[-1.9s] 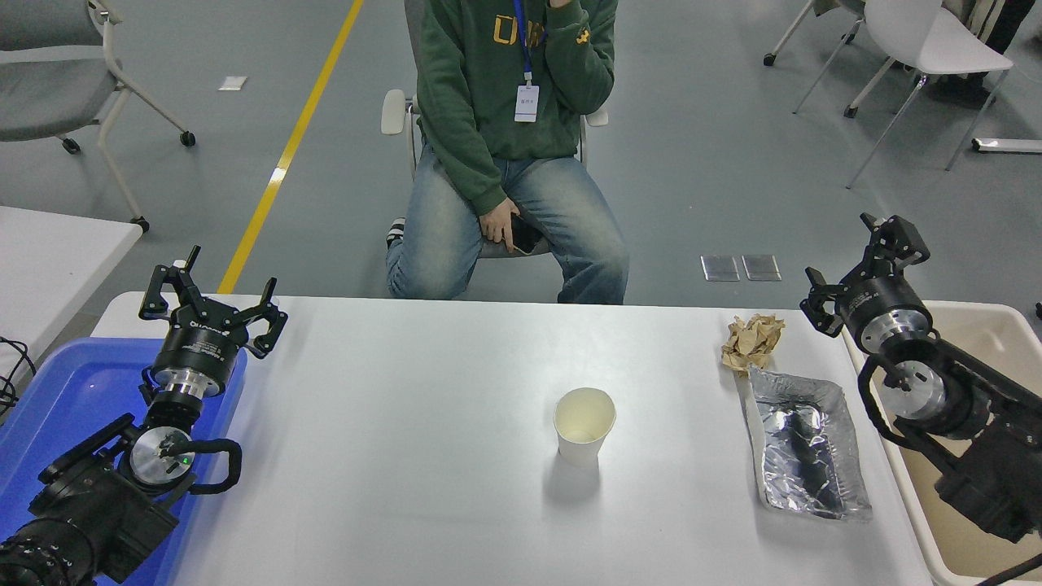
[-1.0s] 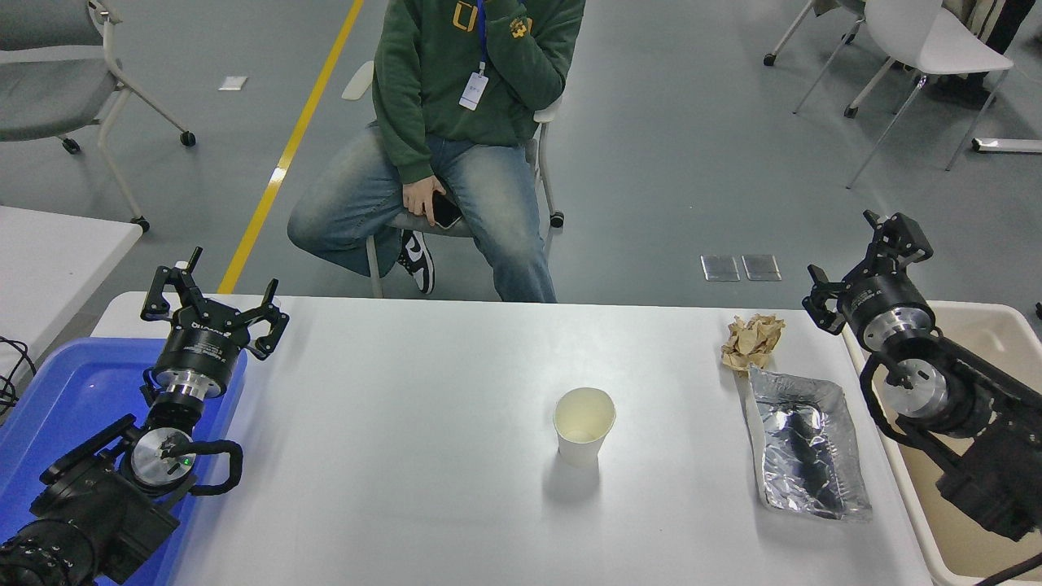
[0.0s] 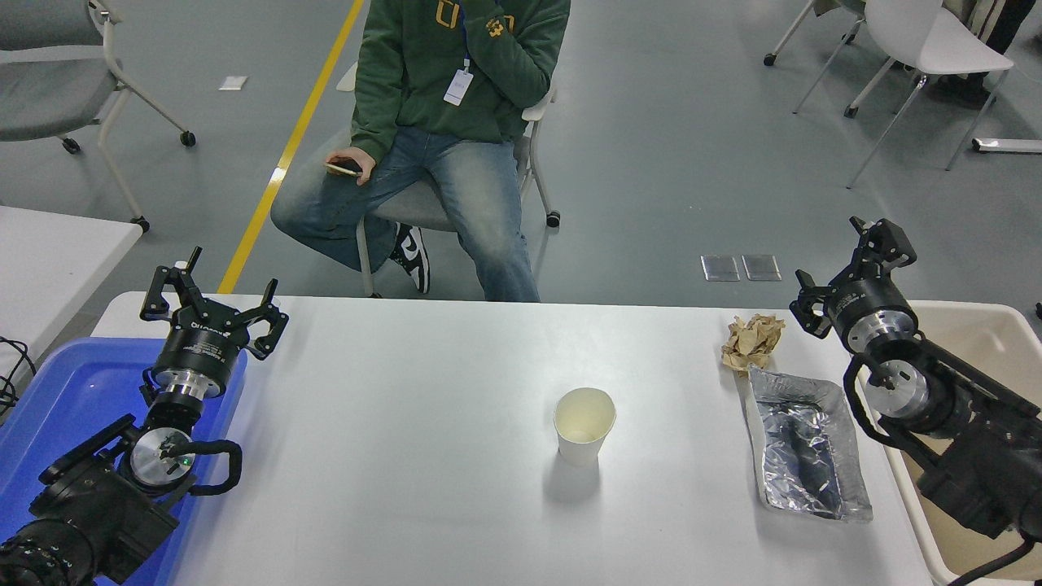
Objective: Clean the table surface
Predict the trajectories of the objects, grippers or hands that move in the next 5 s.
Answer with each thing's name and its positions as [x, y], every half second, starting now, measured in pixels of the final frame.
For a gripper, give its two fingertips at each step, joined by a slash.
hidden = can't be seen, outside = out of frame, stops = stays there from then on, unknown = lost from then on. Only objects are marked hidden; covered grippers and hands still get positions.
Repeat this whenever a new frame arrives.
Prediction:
white paper cup: [583, 425] [583, 425] [583, 425] [583, 425] [583, 425] [583, 425] [583, 425] [583, 425] [578, 426] [584, 421] [609, 385]
robot's right gripper: [861, 210]/[809, 258] [860, 183]/[805, 232] [860, 173]/[809, 225] [818, 170]/[785, 231] [686, 256]/[697, 305] [581, 375]/[624, 395] [564, 428]/[613, 430] [565, 427]/[616, 431] [581, 439]/[581, 439] [589, 431]/[589, 431] [609, 399]/[609, 399]

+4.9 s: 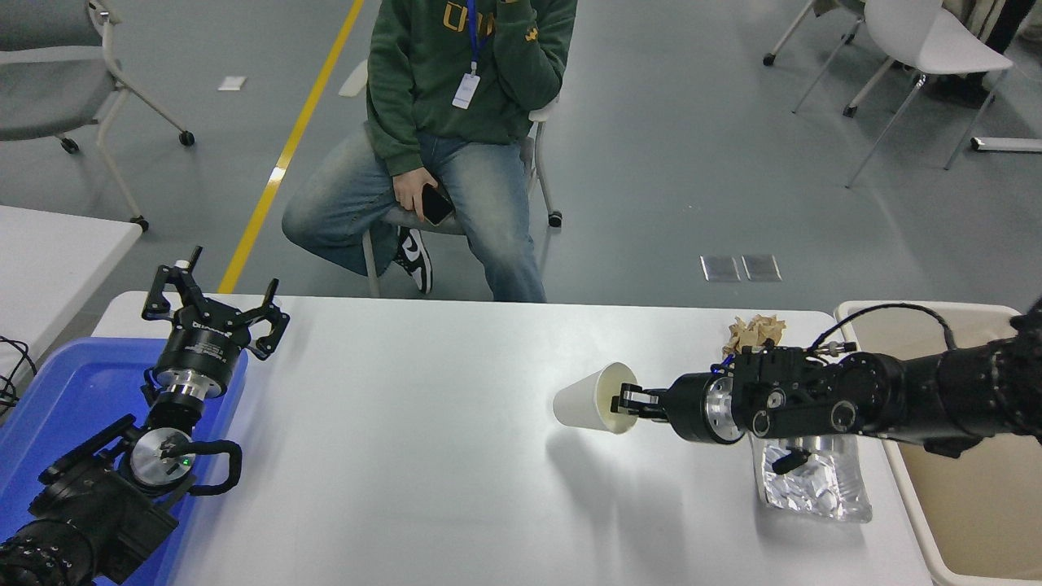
white paper cup: [597, 399] [673, 310] [743, 242] [795, 211] [865, 210] [953, 258] [1009, 300] [1017, 326] [1018, 342] hidden hidden
robot's right gripper: [603, 408]/[603, 408] [670, 327]/[670, 327] [755, 241]/[755, 241] [789, 221]/[789, 221] [870, 216]/[870, 216] [987, 274]/[987, 274] [1032, 308]/[1032, 308] [1032, 328]/[1032, 328] [1026, 341]/outside [1029, 320]/outside [1014, 286]/[1021, 352]

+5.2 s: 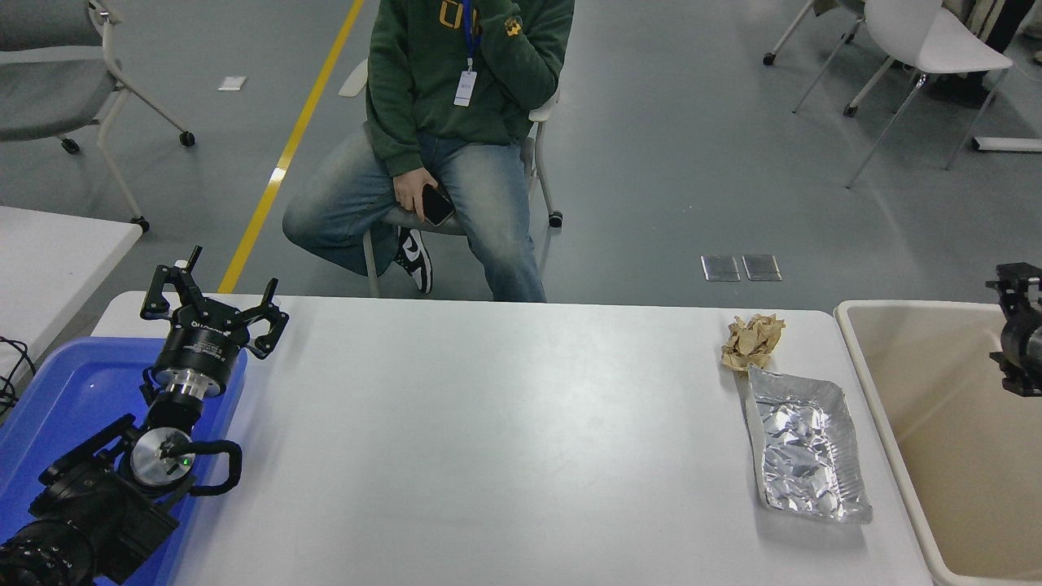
robot's right gripper: [990, 266]/[988, 332] [934, 168]/[910, 236] [870, 104]/[840, 180] [766, 164]/[746, 236] [702, 209]/[664, 273] [704, 241]/[654, 294] [711, 250]/[659, 301] [728, 254]/[683, 309] [753, 280]/[747, 342] [830, 370]/[854, 432] [873, 455]/[913, 521]

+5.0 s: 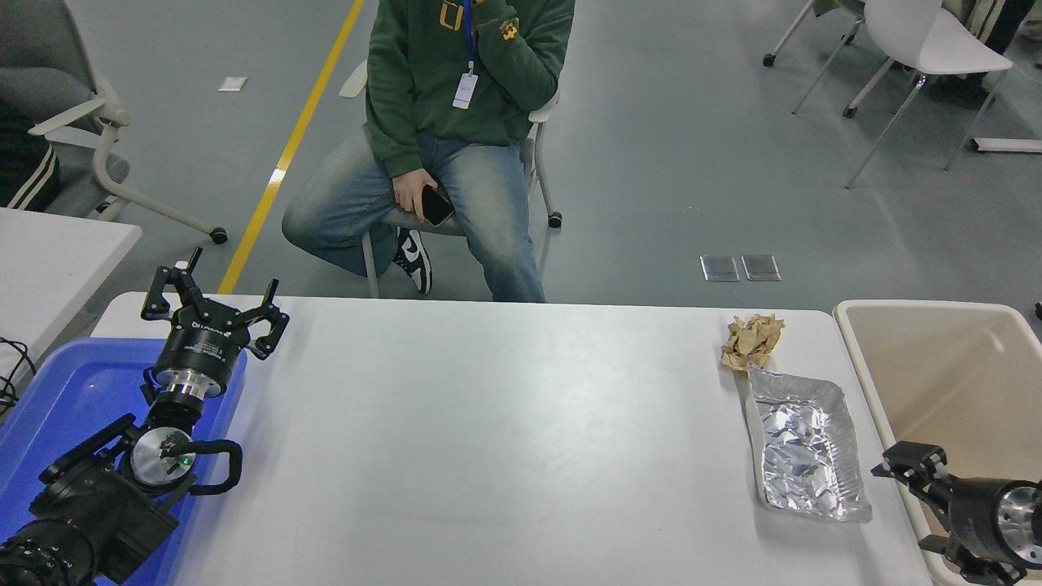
aluminium foil tray: [806, 444] [806, 444] [806, 444] [801, 441] [788, 453] [844, 401] [887, 379] [941, 368] [976, 365] [1008, 344] [1025, 329]
robot's right gripper: [873, 454]/[912, 519] [838, 491]/[882, 554] [823, 489]/[857, 540] [822, 507]/[822, 507] [837, 500]/[837, 500] [890, 460]/[890, 460] [938, 423]/[938, 423] [1003, 416]/[1003, 416] [1040, 416]/[1040, 416] outside outside

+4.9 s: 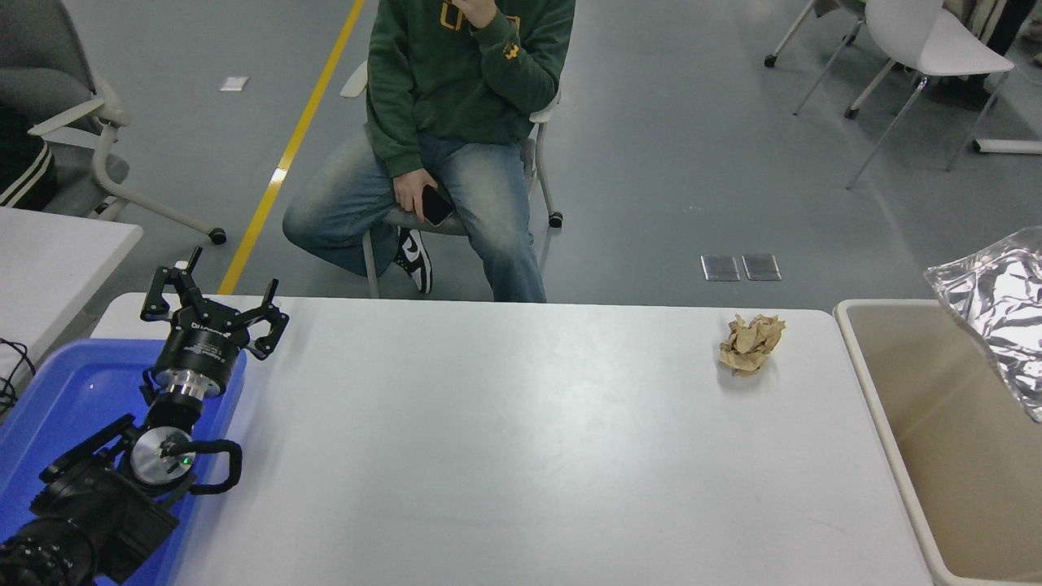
aluminium foil tray: [1029, 327] [1006, 335] [957, 351] hidden hidden hidden hidden hidden hidden hidden hidden
robot's right gripper: outside outside [1030, 401]/[1030, 401] [1007, 371]/outside [1029, 365]/outside [1020, 340]/[1040, 403] [921, 254]/[909, 317] [830, 209]/[804, 272] [781, 212]/[748, 272] [781, 215]/[748, 275] [764, 231]/[764, 292]

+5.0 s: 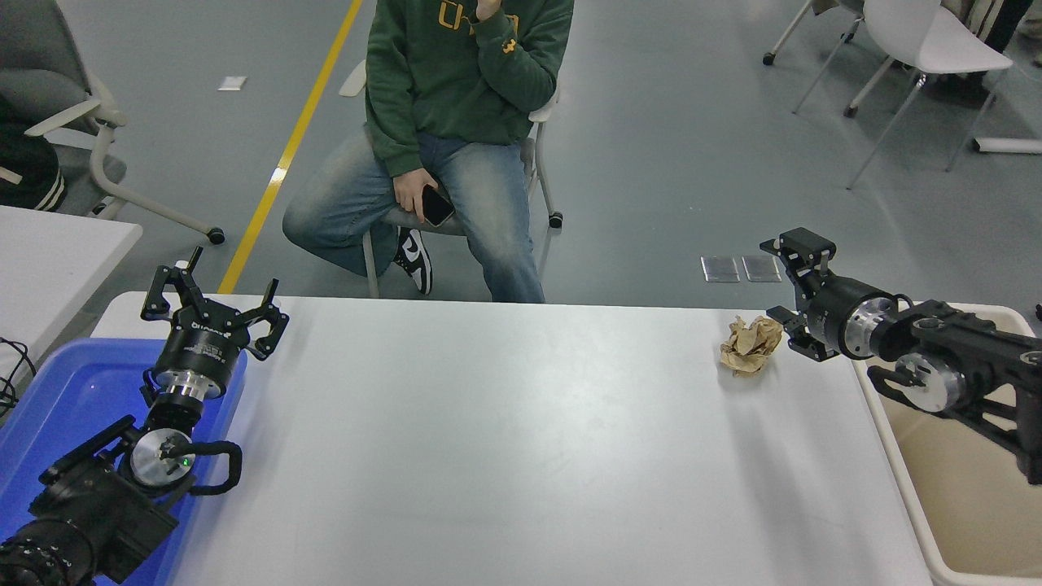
crumpled brown paper: [751, 343] [751, 343] [751, 343] [751, 343] [747, 342] [741, 343] [751, 340] [777, 327] [801, 306] [843, 287] [889, 274]
robot's right gripper: [764, 232]/[764, 293] [736, 275]/[763, 326] [723, 294]/[760, 334] [724, 313]/[766, 345] [721, 331]/[748, 348] [733, 356]/[733, 356] [743, 352]/[743, 352] [776, 335]/[776, 335] [800, 312]/[800, 312] [831, 294]/[831, 294] [891, 283]/[891, 283]

